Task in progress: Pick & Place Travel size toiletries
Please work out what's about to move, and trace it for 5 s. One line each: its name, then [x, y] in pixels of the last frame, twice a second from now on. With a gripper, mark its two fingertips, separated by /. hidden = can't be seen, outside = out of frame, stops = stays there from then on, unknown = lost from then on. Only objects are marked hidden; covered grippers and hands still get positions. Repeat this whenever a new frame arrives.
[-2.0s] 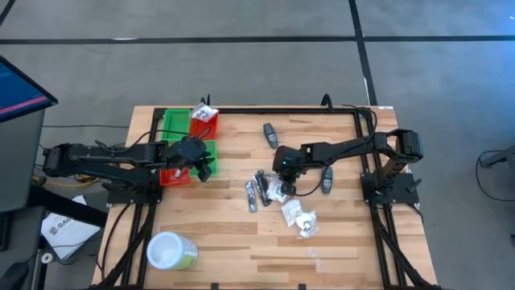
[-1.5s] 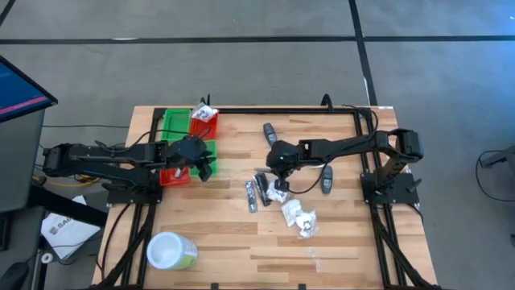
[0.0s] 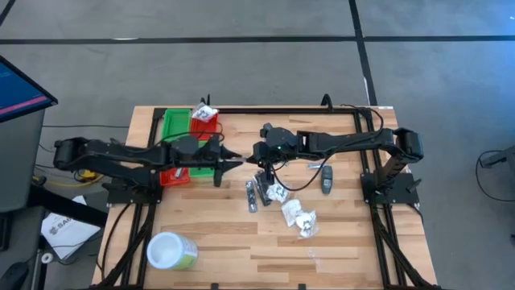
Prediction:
silver nail clipper: [241, 160] [241, 160] [241, 165] [224, 160] hidden [178, 172] stops
robot's left gripper: [242, 157]/[243, 162] [243, 159]/[243, 160] [242, 163]/[242, 164] [224, 158]/[224, 159] [194, 156]/[195, 156] [184, 152]/[184, 153] [173, 158]/[173, 158] [172, 160]/[175, 161] [172, 158]/[178, 161] [184, 153]/[189, 157] [202, 144]/[207, 149]
robot's right gripper: [247, 160]/[247, 160] [247, 160]/[247, 160] [248, 164]/[247, 158] [254, 167]/[254, 158] [255, 167]/[255, 160] [255, 167]/[256, 160] [256, 167]/[256, 160] [258, 168]/[258, 161] [261, 172]/[261, 166] [262, 153]/[265, 148] [262, 140]/[267, 132]

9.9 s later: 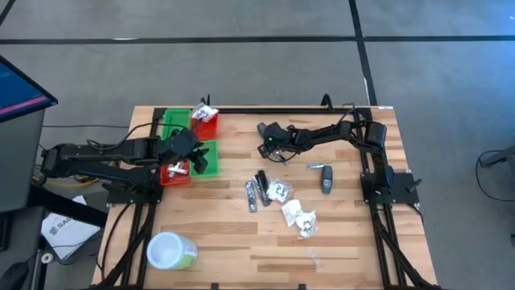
small dark gray bottle: [266, 134] [264, 135] [256, 136] [249, 137] [244, 138] [243, 141] [244, 140] [244, 139] [244, 139] [244, 139] [226, 134]
robot's left gripper: [204, 144]/[208, 149] [204, 144]/[208, 149] [206, 142]/[210, 147] [222, 139]/[224, 145] [230, 141]/[232, 147] [238, 142]/[239, 149] [239, 142]/[240, 150] [239, 135]/[243, 147] [247, 131]/[251, 144] [248, 132]/[251, 143] [245, 129]/[249, 139]
robot's right gripper: [267, 141]/[272, 138] [266, 143]/[271, 139] [259, 139]/[264, 133] [249, 142]/[253, 135] [242, 149]/[245, 141] [242, 150]/[245, 141] [243, 147]/[246, 139] [243, 148]/[246, 140] [243, 149]/[246, 141] [243, 150]/[246, 141] [247, 152]/[254, 137]

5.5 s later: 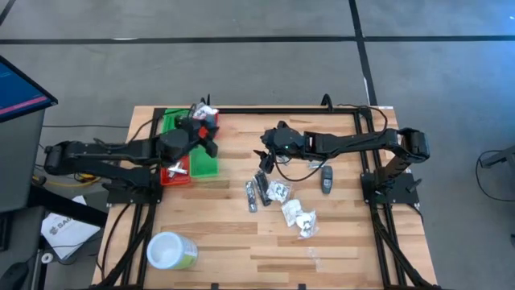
small dark gray bottle: [204, 126] hidden hidden [179, 129] [179, 129] [179, 129] hidden hidden hidden hidden hidden
robot's left gripper: [208, 118]/[217, 125] [183, 113]/[193, 117] [177, 114]/[187, 117] [173, 116]/[184, 119] [173, 116]/[185, 119] [174, 115]/[186, 120] [181, 118]/[192, 124] stops
robot's right gripper: [254, 150]/[260, 138] [255, 150]/[260, 140] [255, 150]/[259, 141] [256, 150]/[260, 142] [256, 150]/[260, 142] [267, 155]/[270, 149] [305, 163]/[308, 158] [326, 167]/[331, 164] [329, 172]/[333, 171] [323, 174]/[335, 171] [321, 179]/[334, 176]

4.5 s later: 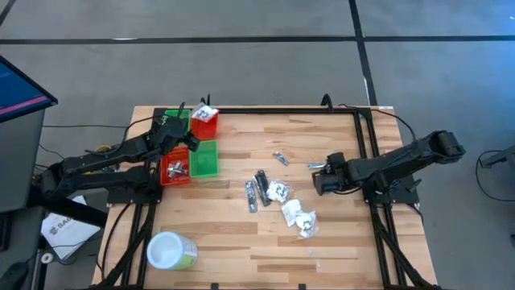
small dark gray bottle: hidden hidden hidden hidden hidden [271, 151] [255, 144] [250, 147] stops
robot's left gripper: [181, 123]/[192, 128] [181, 122]/[192, 128] [181, 122]/[192, 128] [181, 122]/[193, 128] [193, 127]/[202, 134] [206, 128]/[211, 137] [218, 133]/[221, 144] [231, 138]/[232, 150] [238, 144]/[237, 157] [247, 142]/[247, 154] [252, 144]/[252, 155]
robot's right gripper: [323, 174]/[335, 171] [321, 179]/[334, 176] [322, 179]/[334, 176] [325, 178]/[334, 175] [305, 167]/[313, 162] [265, 149]/[272, 142] [248, 149]/[252, 140] [244, 152]/[247, 142] [243, 155]/[246, 145] stops

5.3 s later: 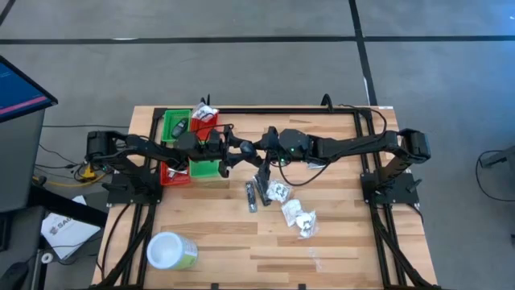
small dark gray bottle: [249, 151] [250, 157] [249, 153] [231, 140] hidden hidden [179, 129] stops
robot's left gripper: [253, 145]/[252, 155] [253, 148]/[252, 157] [251, 143]/[250, 152] [235, 131]/[238, 140] [208, 117]/[215, 123] [190, 112]/[199, 115] [173, 109]/[183, 111] [172, 109]/[182, 112] [171, 109]/[182, 112] [173, 110]/[183, 112] [187, 116]/[195, 120]
robot's right gripper: [243, 156]/[246, 147] [243, 163]/[247, 146] [249, 165]/[254, 150] [258, 169]/[262, 155] [258, 170]/[263, 155] [258, 170]/[263, 155] [258, 170]/[262, 155] [258, 170]/[262, 155] [258, 170]/[262, 155] [260, 172]/[264, 157] [272, 175]/[279, 162]

